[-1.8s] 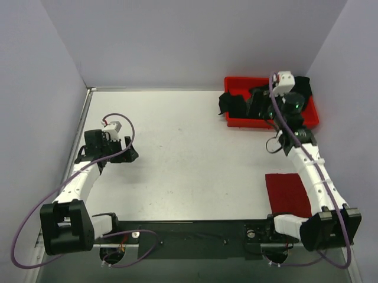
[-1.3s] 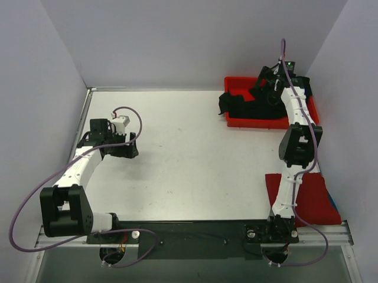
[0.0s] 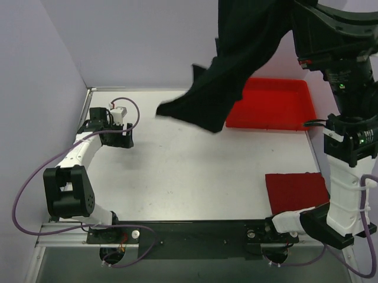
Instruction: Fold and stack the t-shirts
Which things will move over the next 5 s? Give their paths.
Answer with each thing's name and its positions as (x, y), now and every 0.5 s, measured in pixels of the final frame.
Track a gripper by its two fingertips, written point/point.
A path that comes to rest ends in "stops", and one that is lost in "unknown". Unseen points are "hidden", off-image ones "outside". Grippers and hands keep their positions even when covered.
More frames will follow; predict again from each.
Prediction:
black t-shirt: (233, 62) (190, 155) (177, 179) (177, 183) (177, 183) (177, 183) (177, 183) (177, 183) (178, 182) (185, 166) (190, 135)
robot's left gripper: (116, 142)/(133, 145) (89, 142)/(108, 145) (97, 144)/(115, 148) (116, 133)/(132, 139) (125, 129)/(140, 135) (177, 134)/(183, 148) (195, 135)/(204, 147) (196, 138)/(204, 149) (199, 140)/(206, 149) (192, 132)/(192, 132) (142, 69)/(142, 69)
robot's right gripper: outside (172, 61)/(173, 61) (188, 137)/(204, 133) (205, 206)/(215, 193) (204, 209)/(204, 209) (216, 186)/(216, 186) (213, 207)/(222, 201) (203, 214)/(210, 205) (202, 221)/(202, 220) (227, 177)/(227, 177) (264, 107)/(264, 107)

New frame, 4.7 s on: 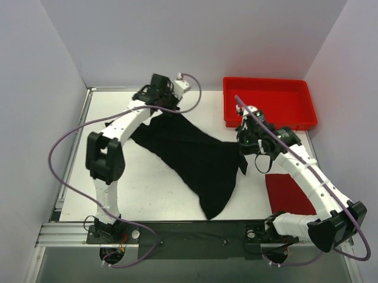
black t-shirt: (190, 154) (189, 125) (185, 105) (181, 84) (181, 107) (182, 137) (182, 150) (182, 150) (181, 143) (180, 128) (173, 117)
robot's left gripper: (174, 109)/(174, 109) (122, 65)/(122, 65) (118, 97)/(118, 97) (119, 64)/(119, 64) (123, 161)/(123, 172) (119, 161)/(120, 171) (122, 167)/(121, 177) (121, 170)/(119, 181) (113, 153)/(113, 153) (63, 74)/(63, 74) (66, 84)/(66, 84)
robot's right gripper: (241, 149)/(241, 149) (272, 93)/(272, 93) (251, 113)/(251, 113) (231, 97)/(231, 97) (211, 192)/(213, 184) (232, 177)/(245, 176) (236, 190)/(243, 191) (235, 186)/(235, 186) (234, 154)/(234, 154) (265, 86)/(265, 86) (266, 78)/(266, 78)

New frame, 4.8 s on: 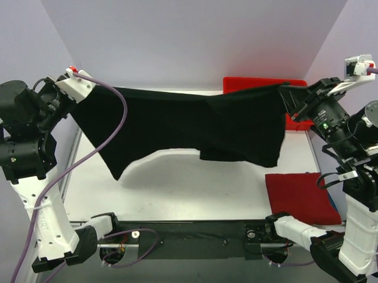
black t-shirt: (182, 124) (161, 107) (154, 67) (172, 107) (168, 155) (162, 161) (162, 157) (161, 153) (161, 153) (161, 153) (165, 161)
robot's left gripper: (67, 83)/(67, 83) (56, 55)/(56, 55) (37, 6)/(37, 6) (65, 82)/(65, 82) (87, 189)/(87, 189) (85, 179)/(85, 179) (87, 175)/(87, 175) (75, 163)/(80, 170) (77, 157)/(83, 166) (90, 188)/(93, 200) (89, 194)/(89, 194)
robot's right gripper: (279, 84)/(279, 84) (244, 41)/(244, 41) (238, 12)/(238, 12) (234, 112)/(234, 112) (220, 201)/(220, 201) (219, 176)/(219, 176) (214, 158)/(214, 158) (213, 155)/(213, 155) (217, 152)/(229, 151) (231, 181)/(239, 182) (238, 195)/(238, 195)

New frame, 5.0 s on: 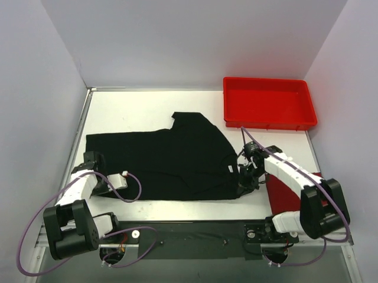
black t-shirt: (165, 162) (165, 165) (165, 166) (165, 166) (165, 165) (164, 165) (163, 165) (162, 167) (162, 169) (167, 178) (168, 181)
robot's left gripper: (89, 194)/(89, 194) (77, 147)/(85, 165) (84, 123)/(96, 133) (84, 123)/(96, 133) (88, 129)/(95, 140) (90, 132)/(94, 143) (91, 142)/(91, 142) (89, 158)/(89, 158) (83, 124)/(83, 124) (93, 154)/(93, 154) (90, 153)/(90, 153)
robot's right gripper: (238, 196)/(238, 196) (219, 147)/(232, 147) (200, 121)/(212, 118) (199, 126)/(207, 124) (204, 131)/(204, 131) (202, 123)/(202, 123) (208, 129)/(208, 129) (219, 166)/(219, 166) (216, 147)/(216, 147) (214, 170)/(214, 170) (220, 173)/(220, 173)

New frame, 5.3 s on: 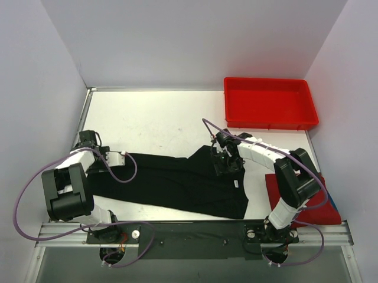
black t-shirt: (169, 182) (169, 182) (169, 182) (169, 182) (170, 183) (171, 184) (171, 184) (171, 184) (171, 179) (170, 170) (170, 177)
robot's left gripper: (91, 157)/(91, 169) (93, 153)/(94, 160) (144, 142)/(148, 150) (103, 141)/(109, 152) (90, 141)/(95, 152) (95, 143)/(96, 154) (99, 169)/(98, 179) (95, 165)/(95, 170) (93, 151)/(93, 151) (97, 125)/(97, 125) (95, 153)/(95, 153)
robot's right gripper: (218, 179)/(224, 177) (219, 150)/(226, 150) (221, 153)/(228, 154) (220, 149)/(220, 149) (210, 184)/(210, 184) (219, 199)/(219, 199) (221, 194)/(221, 194) (220, 191)/(220, 191) (226, 170)/(226, 170) (231, 129)/(231, 129) (229, 167)/(229, 167)

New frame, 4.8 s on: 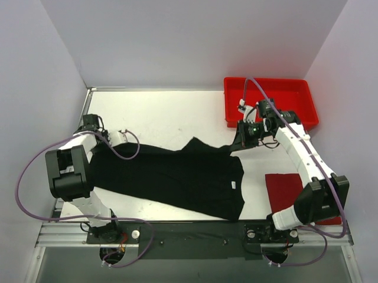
robot's left gripper: (96, 148)/(96, 148) (93, 150)/(93, 150) (97, 129)/(100, 145) (190, 155)/(192, 162) (201, 172)/(203, 180) (197, 165)/(201, 173) (198, 173)/(198, 173) (194, 169)/(194, 169) (186, 170)/(186, 170) (184, 174)/(184, 174) (183, 161)/(183, 161)
robot's right gripper: (231, 151)/(231, 151) (226, 180)/(226, 180) (223, 195)/(223, 195) (223, 201)/(223, 201) (221, 201)/(221, 201) (221, 201)/(221, 201) (221, 201)/(221, 201) (220, 196)/(220, 196) (213, 202)/(213, 202) (217, 191)/(217, 191) (221, 175)/(221, 175)

